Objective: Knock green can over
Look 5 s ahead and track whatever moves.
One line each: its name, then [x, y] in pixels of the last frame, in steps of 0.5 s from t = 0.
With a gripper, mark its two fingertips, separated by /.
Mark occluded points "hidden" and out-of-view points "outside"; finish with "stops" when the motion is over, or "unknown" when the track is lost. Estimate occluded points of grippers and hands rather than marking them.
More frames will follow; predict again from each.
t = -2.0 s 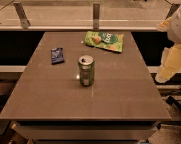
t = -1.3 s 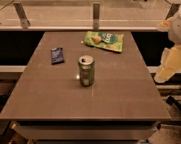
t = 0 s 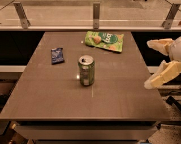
white gripper with yellow fingers: [146, 86]/[148, 43] [135, 81]/[142, 41] [123, 77]/[137, 40] [114, 75]/[132, 41] [110, 75]/[129, 41] [105, 76]/[122, 41] [101, 78]/[115, 44] [96, 80]/[108, 47] [91, 83]/[102, 50] [86, 84]/[96, 53] [82, 79]/[89, 59]

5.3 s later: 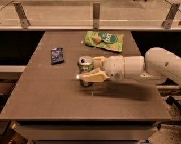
green can: [86, 71] [86, 71] [85, 71] [89, 69] [92, 67] [97, 65] [100, 63] [102, 61] [105, 60] [109, 63] [110, 65]
white gripper with yellow fingers: [80, 76]/[85, 62] [79, 76]/[84, 62] [77, 77]/[83, 63] [81, 75]/[86, 61] [85, 73]/[89, 60] [89, 72]/[92, 59] [92, 71]/[94, 58] [95, 69]/[96, 56] [98, 68]/[99, 56] [101, 70]/[103, 58] [103, 73]/[104, 61]

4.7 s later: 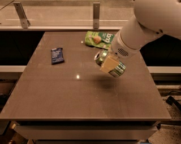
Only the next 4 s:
green can: [110, 63] [110, 66] [108, 69] [106, 70] [106, 70] [104, 73] [103, 76] [103, 75] [104, 73]
white gripper with yellow fingers: [103, 71]/[104, 58] [103, 75]/[104, 62] [102, 78]/[103, 65] [100, 80]/[101, 67] [100, 80]/[101, 68] [99, 83]/[100, 70] [98, 85]/[99, 72] [98, 84]/[99, 70] [98, 83]/[100, 69]

